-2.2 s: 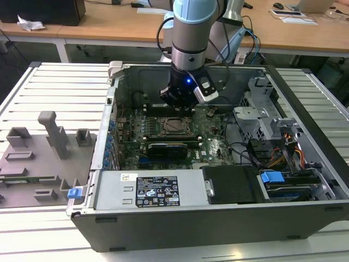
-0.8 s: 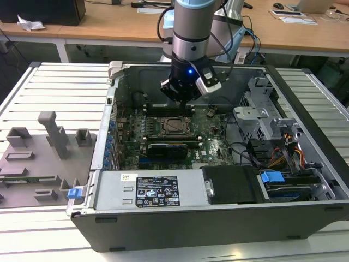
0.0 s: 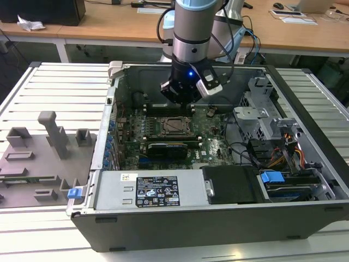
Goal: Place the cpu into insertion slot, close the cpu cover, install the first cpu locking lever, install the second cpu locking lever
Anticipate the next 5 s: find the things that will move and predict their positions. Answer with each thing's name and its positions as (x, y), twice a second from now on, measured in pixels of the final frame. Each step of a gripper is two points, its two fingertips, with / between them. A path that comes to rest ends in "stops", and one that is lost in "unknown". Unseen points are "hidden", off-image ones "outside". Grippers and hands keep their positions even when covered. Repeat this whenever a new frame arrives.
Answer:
gripper: (182, 112)/(182, 112) (182, 113)/(182, 113) (183, 114)/(182, 114) (183, 116)/(183, 116) (184, 116)/(184, 116) (184, 120)/(184, 120) (185, 122)/(184, 122) (184, 123)/(184, 123) (184, 126)/(184, 126) (179, 127)/(178, 127) (170, 130)/(170, 130)

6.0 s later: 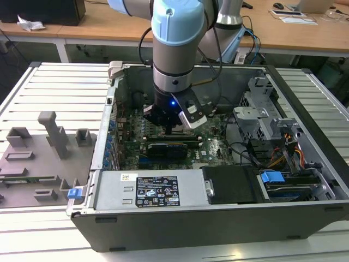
gripper: (168, 133)/(168, 133) (168, 131)/(168, 131) (168, 131)/(168, 131) (167, 132)/(167, 132) (166, 133)/(166, 133) (164, 134)/(164, 134) (162, 135)/(162, 135) (161, 136)/(161, 136) (161, 135)/(161, 135) stops

